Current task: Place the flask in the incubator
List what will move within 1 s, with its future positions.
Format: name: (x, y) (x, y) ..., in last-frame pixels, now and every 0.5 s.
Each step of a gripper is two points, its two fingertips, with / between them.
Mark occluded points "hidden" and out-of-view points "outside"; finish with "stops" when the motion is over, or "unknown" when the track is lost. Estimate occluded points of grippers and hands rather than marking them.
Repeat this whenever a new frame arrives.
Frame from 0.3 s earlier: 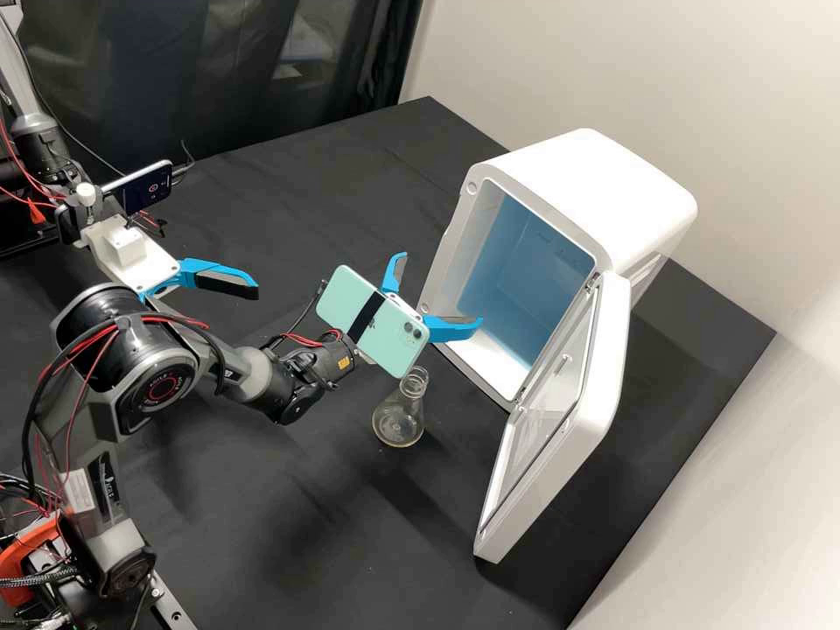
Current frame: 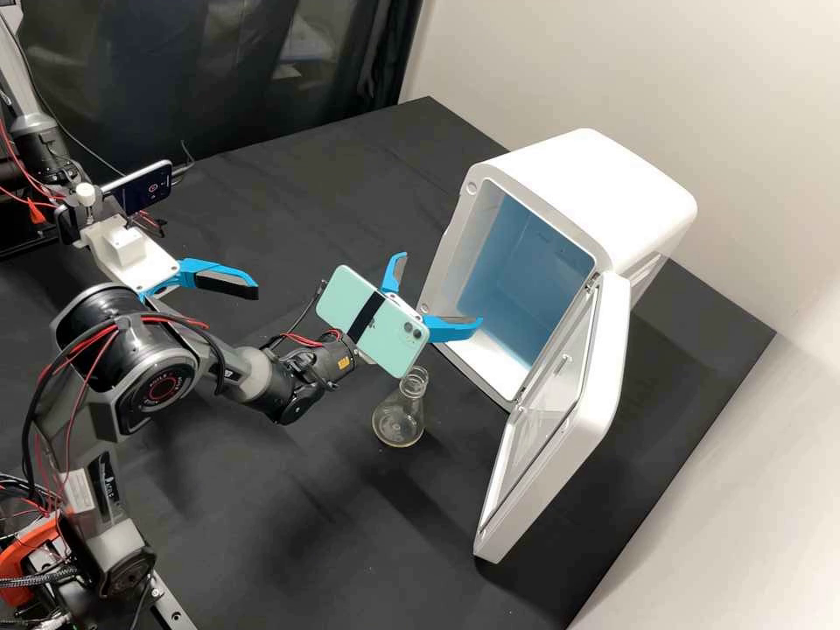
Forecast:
robot's left gripper: (143, 351)/(250, 284) (168, 362)/(265, 295) (222, 344)/(297, 279)

